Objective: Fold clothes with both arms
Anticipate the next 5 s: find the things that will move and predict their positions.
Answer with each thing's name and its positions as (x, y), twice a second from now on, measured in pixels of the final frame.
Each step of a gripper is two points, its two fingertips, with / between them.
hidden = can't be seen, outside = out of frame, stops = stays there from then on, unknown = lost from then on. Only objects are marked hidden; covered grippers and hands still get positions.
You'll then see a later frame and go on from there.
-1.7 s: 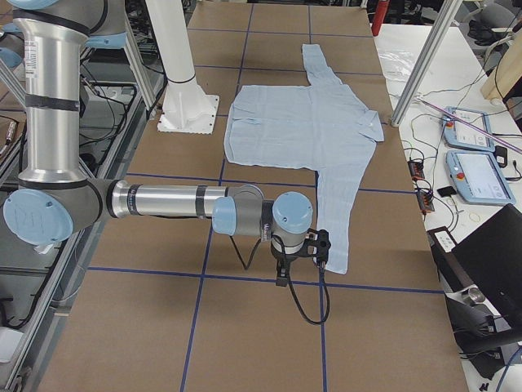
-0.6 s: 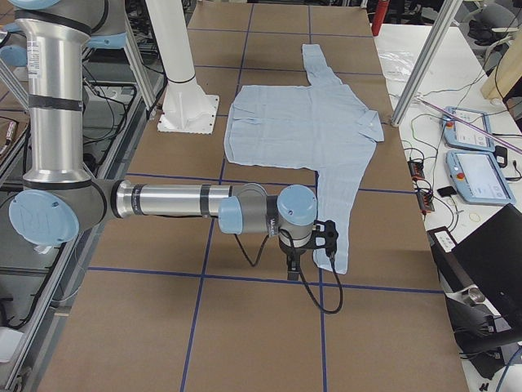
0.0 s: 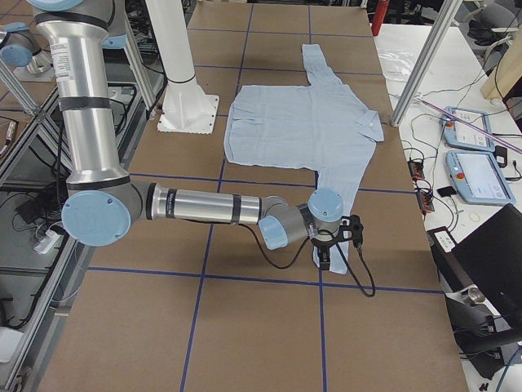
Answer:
light blue long-sleeved shirt: (308, 134) (308, 134) (308, 134) (308, 134) (308, 134) (308, 133) (308, 132) (307, 130) (305, 127) (303, 124) (301, 123)
robot's right gripper: (320, 238)/(323, 265) (319, 247)/(323, 271) (323, 250)/(326, 274) (324, 252)/(327, 273) (323, 257)/(325, 271) (323, 259)/(324, 269) (333, 249)/(333, 249) (347, 197)/(347, 197) (355, 130)/(355, 131) (346, 81)/(346, 81) (332, 78)/(332, 78)

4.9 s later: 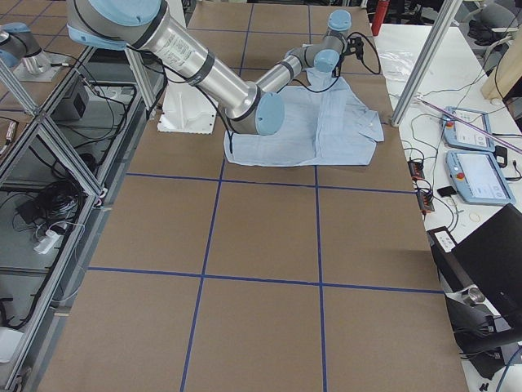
robot's left gripper: outside outside outside (312, 14)/(311, 21) (309, 29)/(310, 36) (310, 37)/(312, 43) (310, 41)/(311, 46) stops
robot's right gripper: (333, 76)/(333, 76) (321, 88)/(322, 92) (320, 76)/(323, 89) (323, 78)/(324, 91) (324, 101)/(328, 115) (325, 117)/(331, 134) (325, 121)/(331, 138) stops

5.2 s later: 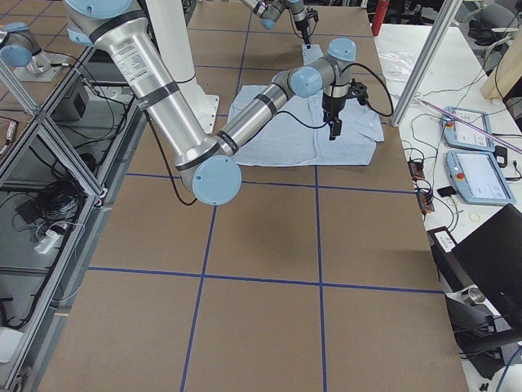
robot's left gripper: (307, 44)/(308, 48) (308, 45)/(308, 47) (310, 44)/(310, 45) (318, 45)/(318, 45) (327, 50)/(327, 50) (340, 54)/(340, 54) (338, 76)/(338, 76) (316, 115)/(316, 115) (298, 130)/(304, 131) (296, 118)/(303, 120) (288, 90)/(291, 94)
robot's right gripper: (325, 123)/(331, 139) (325, 124)/(331, 141) (325, 125)/(331, 142) (325, 134)/(332, 151) (320, 159)/(329, 178) (313, 180)/(321, 201) (312, 182)/(320, 203) (310, 185)/(319, 207) (309, 186)/(317, 208) (309, 179)/(316, 201) (304, 163)/(307, 184)

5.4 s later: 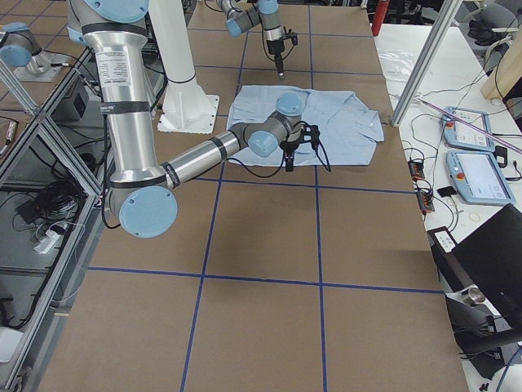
robot's left gripper: (281, 74)/(282, 81) (278, 69)/(278, 76) (277, 68)/(278, 75) (277, 68)/(277, 75) (277, 69)/(277, 76) (278, 70)/(278, 77) (275, 72)/(276, 79) (260, 78)/(260, 86) (255, 80)/(255, 87) (251, 82)/(250, 88) (249, 84)/(248, 89)
robot's right gripper: (289, 151)/(289, 171) (256, 143)/(254, 160) (242, 151)/(241, 166) (236, 155)/(235, 168) (233, 160)/(233, 167) (233, 163)/(233, 163) (235, 158)/(235, 158) (235, 156)/(235, 156) stops

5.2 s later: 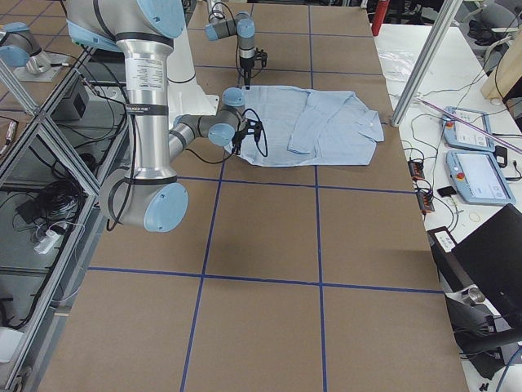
light blue long-sleeved shirt: (301, 127) (301, 127) (302, 126) (304, 126) (306, 126) (309, 126) (310, 126) (312, 126) (318, 125) (324, 124) (330, 123)
robot's left gripper: (248, 84)/(248, 89) (247, 86)/(246, 90) (246, 88)/(246, 89) (247, 85)/(247, 85) (253, 77)/(253, 77) (255, 75)/(255, 75) (256, 75)/(256, 75) (258, 74)/(258, 74) (272, 67)/(272, 67) (289, 62)/(289, 62) (311, 66)/(311, 66)
robot's right gripper: (238, 154)/(238, 154) (239, 154)/(239, 154) (239, 155)/(239, 155) (243, 153)/(243, 153) (252, 147)/(252, 147) (258, 144)/(258, 144) (260, 145)/(260, 145) (264, 144)/(264, 144) (285, 134)/(285, 134) (312, 133)/(312, 133) (332, 131)/(332, 131)

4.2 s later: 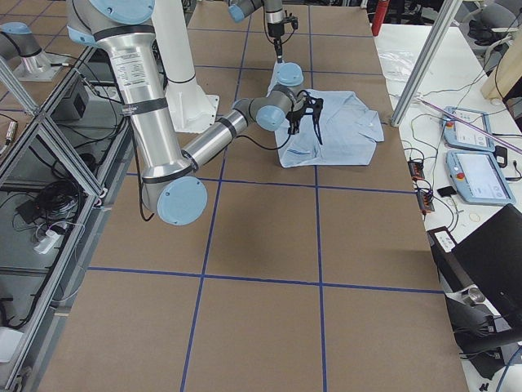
light blue long-sleeved shirt: (321, 125) (327, 123) (332, 122) (335, 122) (335, 124) (336, 125) stops
robot's left gripper: (280, 63)/(280, 63) (299, 64)/(299, 64) (320, 66)/(320, 66) (336, 68)/(336, 68) (342, 74)/(342, 74) (344, 78)/(344, 78) (342, 78)/(344, 81) (340, 73)/(346, 80) stops
robot's right gripper: (298, 132)/(298, 132) (323, 132)/(323, 132) (338, 131)/(338, 132) (348, 135)/(348, 135) (357, 141)/(357, 141) (359, 147)/(359, 147) (356, 147)/(355, 154) (347, 143)/(345, 159) (321, 151)/(319, 168) (310, 155)/(309, 171) (307, 165)/(307, 167)

